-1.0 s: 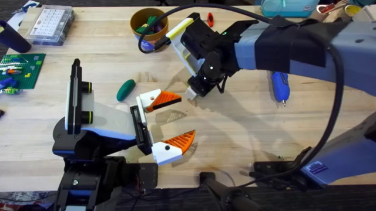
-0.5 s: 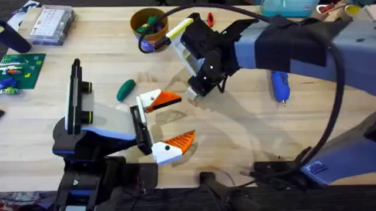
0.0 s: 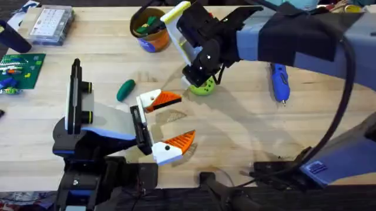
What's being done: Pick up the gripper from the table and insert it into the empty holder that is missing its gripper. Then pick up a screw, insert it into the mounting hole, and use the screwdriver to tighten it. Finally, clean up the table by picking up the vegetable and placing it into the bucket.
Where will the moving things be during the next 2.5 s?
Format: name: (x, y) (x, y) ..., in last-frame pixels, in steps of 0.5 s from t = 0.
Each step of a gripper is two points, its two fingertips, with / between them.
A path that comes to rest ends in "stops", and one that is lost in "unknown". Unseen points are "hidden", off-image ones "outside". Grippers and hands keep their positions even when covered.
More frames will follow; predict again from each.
right gripper: (196, 84)/(209, 73) (195, 83)/(207, 72) (196, 82)/(206, 74) (199, 81)/(204, 78) (200, 80)/(203, 77) (200, 75)/(203, 73)

